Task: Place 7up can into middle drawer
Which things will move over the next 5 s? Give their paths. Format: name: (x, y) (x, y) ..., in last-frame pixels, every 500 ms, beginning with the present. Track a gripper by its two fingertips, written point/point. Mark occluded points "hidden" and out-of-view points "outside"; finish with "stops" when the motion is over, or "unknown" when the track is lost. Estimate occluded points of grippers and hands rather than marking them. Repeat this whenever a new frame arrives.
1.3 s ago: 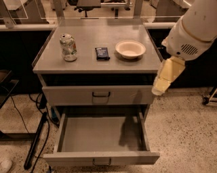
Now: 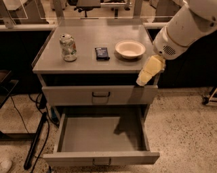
robot gripper with yellow fingers: (140, 83)/(154, 42) (123, 77)/(140, 40) (114, 75)/(132, 39) (106, 71)/(125, 37) (99, 65)/(118, 35) (92, 62)/(111, 33) (81, 61)/(99, 33) (73, 60)/(90, 34) (69, 59)/(86, 33) (66, 58)/(83, 33) (63, 55)/(80, 32)

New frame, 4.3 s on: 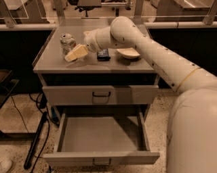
silver and green 7up can: (68, 48) (68, 48) (68, 48) (69, 46) (69, 45) (68, 42) (68, 37) (70, 37) (70, 38) (70, 42) (70, 55)
robot gripper with yellow fingers: (67, 59)/(84, 33) (64, 56)/(80, 32) (63, 54)/(78, 33) (64, 52)/(75, 35) (64, 49)/(72, 37) (63, 47)/(72, 34) (63, 43)/(72, 29) (64, 43)/(73, 28) (64, 44)/(73, 29) (63, 48)/(73, 32) (63, 62)/(73, 46)

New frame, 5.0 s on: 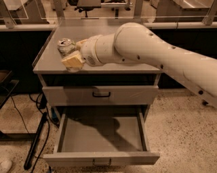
silver and green 7up can: (70, 55) (74, 60) (78, 71) (83, 84) (85, 95) (86, 104) (87, 113) (89, 115) (93, 117) (94, 120) (94, 122)
robot gripper with yellow fingers: (63, 62)/(73, 46) (67, 67)/(77, 50) (70, 77)/(81, 61) (74, 90)/(86, 75) (76, 100)/(88, 86) (78, 109)/(89, 96) (79, 118)/(91, 106) (80, 119)/(93, 107) (85, 120)/(99, 109) (86, 123)/(100, 113) (87, 125)/(101, 116)

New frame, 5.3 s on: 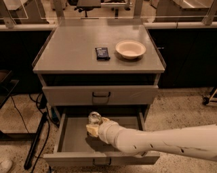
silver and green 7up can: (95, 124) (95, 126) (96, 128) (98, 130) (98, 128) (98, 125) (98, 125) (97, 126) (97, 126) (98, 123) (99, 121)
robot gripper with yellow fingers: (87, 127)/(101, 119) (87, 128)/(101, 120) (89, 130)/(103, 123) (91, 131)/(105, 125) (91, 129)/(105, 123) (91, 126)/(105, 121) (91, 126)/(105, 121) (90, 126)/(105, 122) (90, 125)/(104, 122) (91, 122)/(105, 119) (92, 120)/(106, 117)

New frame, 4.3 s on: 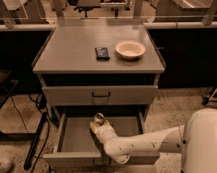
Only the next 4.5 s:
silver and green 7up can: (98, 124) (99, 121) (98, 122) (97, 124) (97, 124) (97, 122) (97, 126) (97, 129) stops
robot gripper with yellow fingers: (91, 123)/(105, 120) (92, 121)/(106, 117) (90, 122)/(105, 118) (89, 124)/(104, 120) (89, 124)/(104, 120) (90, 122)/(104, 118) (89, 125)/(104, 122) (89, 129)/(103, 126) stops

